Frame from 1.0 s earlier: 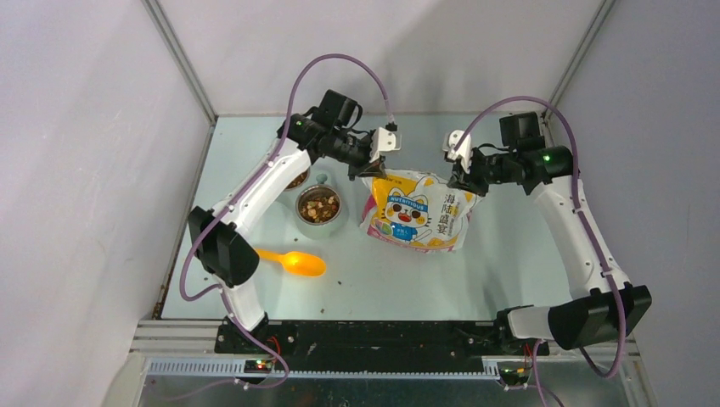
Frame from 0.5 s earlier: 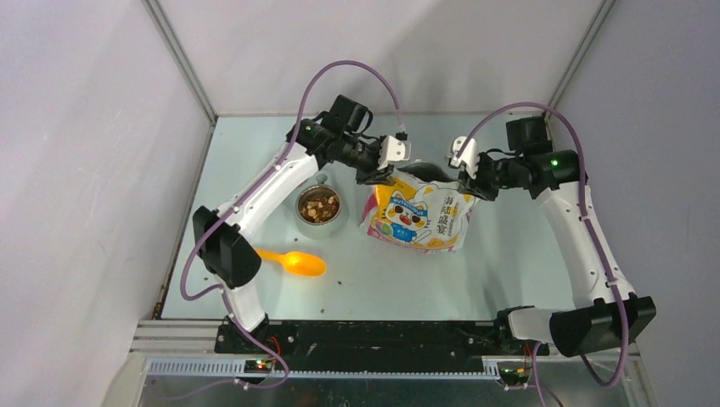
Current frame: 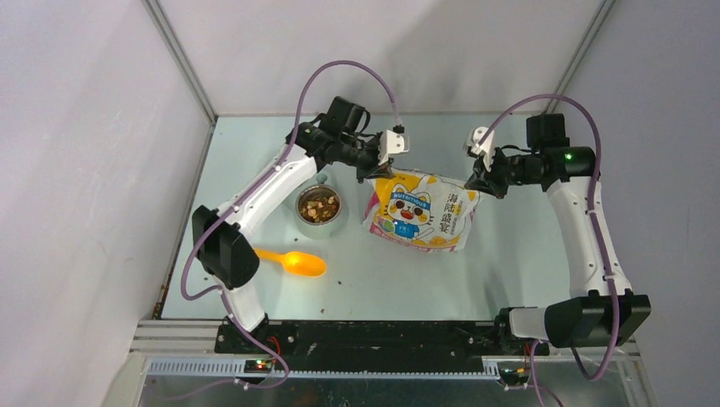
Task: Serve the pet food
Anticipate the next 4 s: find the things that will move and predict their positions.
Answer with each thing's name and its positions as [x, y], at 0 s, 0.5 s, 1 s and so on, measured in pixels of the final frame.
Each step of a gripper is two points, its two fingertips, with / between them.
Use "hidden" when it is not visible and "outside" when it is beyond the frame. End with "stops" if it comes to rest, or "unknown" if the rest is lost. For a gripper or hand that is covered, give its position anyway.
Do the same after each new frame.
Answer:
robot's left gripper: [391, 175]/[391, 175] [389, 179]/[389, 179] [388, 179]/[388, 180] [414, 177]/[414, 178] [415, 178]/[415, 178] [415, 178]/[415, 178] [399, 176]/[399, 177] [380, 173]/[380, 173] [297, 133]/[320, 152]
robot's right gripper: [467, 185]/[467, 185] [447, 192]/[449, 182] [433, 183]/[433, 183] [434, 182]/[434, 182] [421, 180]/[421, 180] [427, 180]/[427, 180] [458, 187]/[459, 185] [473, 188]/[473, 187] [511, 172]/[545, 158]

